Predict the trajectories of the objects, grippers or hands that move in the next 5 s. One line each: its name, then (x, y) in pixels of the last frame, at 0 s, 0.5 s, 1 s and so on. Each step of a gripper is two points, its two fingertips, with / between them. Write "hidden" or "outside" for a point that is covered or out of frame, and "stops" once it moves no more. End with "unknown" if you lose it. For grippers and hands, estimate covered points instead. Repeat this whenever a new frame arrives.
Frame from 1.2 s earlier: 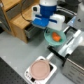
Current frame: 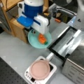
mint green bowl: (40, 38) (31, 40) (23, 44) (16, 47) (12, 50) (12, 54) (13, 57) (12, 57) (12, 58) (11, 57) (10, 57)
orange toy carrot: (43, 39) (35, 41) (27, 44) (20, 47) (17, 50) (16, 54) (17, 56) (16, 57) (16, 58) (14, 57) (13, 57)
robot gripper: (34, 33)/(32, 32) (26, 34)/(25, 33) (18, 38)/(16, 37) (11, 41)/(9, 40) (7, 45)/(6, 43) (7, 49)/(6, 47) (8, 52)/(7, 50) (8, 53)/(7, 51) (8, 53)/(6, 51) (10, 55)/(5, 50) (12, 56)/(4, 48)

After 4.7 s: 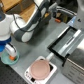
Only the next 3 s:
robot gripper: (11, 56)/(4, 49) (12, 56)/(4, 48) (13, 53)/(5, 46) (15, 51)/(6, 43) (17, 48)/(8, 41) (26, 48)/(17, 41) (38, 45)/(28, 38)

